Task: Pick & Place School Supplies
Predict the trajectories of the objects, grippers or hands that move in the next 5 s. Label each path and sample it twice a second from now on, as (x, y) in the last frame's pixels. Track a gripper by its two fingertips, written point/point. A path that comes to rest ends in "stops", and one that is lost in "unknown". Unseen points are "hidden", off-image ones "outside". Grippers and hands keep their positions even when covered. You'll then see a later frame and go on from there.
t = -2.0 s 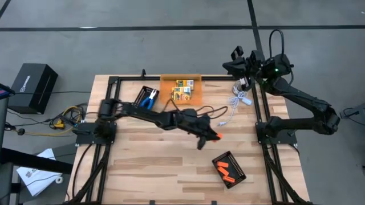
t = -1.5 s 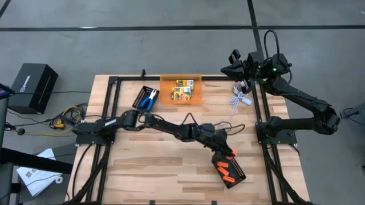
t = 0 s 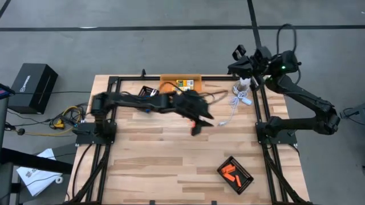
robot's left gripper: (217, 122)/(216, 128) (174, 100)/(176, 103) (160, 99)/(160, 99) (157, 104)/(157, 104) (157, 104)/(157, 104) (157, 104)/(157, 104) stops
robot's right gripper: (227, 67)/(227, 67) (223, 71)/(223, 71) (196, 89)/(196, 89) (191, 118)/(191, 118) (195, 123)/(195, 123) (199, 118)/(199, 118) (197, 124)/(197, 124) (196, 127)/(196, 127) (193, 124)/(193, 124) (190, 124)/(190, 124) (192, 128)/(192, 128)

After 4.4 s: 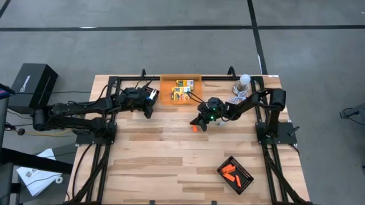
robot's right gripper: (189, 124)/(189, 124) (192, 127)/(192, 127) (197, 125)/(197, 125) (195, 121)/(195, 121) (194, 127)/(194, 127) (195, 127)/(195, 127) (197, 128)/(197, 128) (197, 128)/(197, 128) (199, 126)/(199, 126) (200, 123)/(200, 123) (193, 126)/(193, 126)

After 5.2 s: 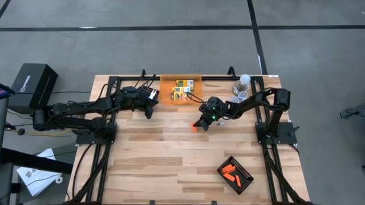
robot's right gripper: (193, 126)/(193, 126) (190, 129)/(190, 129) (195, 127)/(195, 127) (196, 127)/(196, 127) (196, 125)/(196, 125) (197, 125)/(197, 125) (197, 125)/(197, 125) (198, 120)/(198, 120) (200, 115)/(200, 115) (211, 105)/(211, 105) (204, 113)/(208, 109)

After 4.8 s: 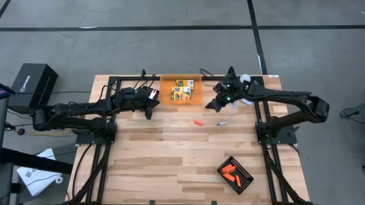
orange eraser: (198, 122) (198, 122) (198, 122) (198, 122) (198, 122) (198, 122) (198, 122) (205, 129) (217, 139) (228, 150) (239, 174)
robot's right gripper: (206, 107)/(208, 106) (201, 120)/(204, 116) (197, 126)/(199, 120) (197, 123)/(199, 118) (194, 122)/(197, 116) (197, 123)/(199, 118) (196, 123)/(198, 118) (197, 125)/(198, 124) (197, 118)/(197, 118) (223, 144)/(223, 143) (237, 175)/(237, 175)

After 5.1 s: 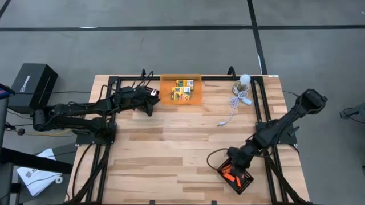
robot's left gripper: (159, 97)/(160, 99) (160, 96)/(161, 98) (153, 87)/(153, 88) (128, 84)/(128, 87) (123, 103)/(121, 106) (134, 103)/(133, 106) (143, 108)/(143, 111) (143, 101)/(144, 104) (144, 100)/(145, 103) (145, 101)/(146, 104) (140, 100)/(140, 103)
robot's right gripper: (237, 175)/(237, 175) (230, 175)/(233, 170) (218, 167)/(220, 163) (227, 147)/(216, 143) (258, 151)/(245, 140) (263, 141)/(254, 130) (240, 134)/(236, 124) (230, 129)/(228, 120) stops

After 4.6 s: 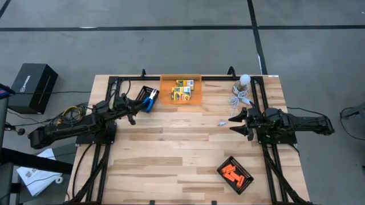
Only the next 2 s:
robot's left gripper: (145, 101)/(146, 104) (137, 99)/(137, 102) (133, 97)/(134, 100) (136, 98)/(137, 101) (142, 100)/(142, 103)

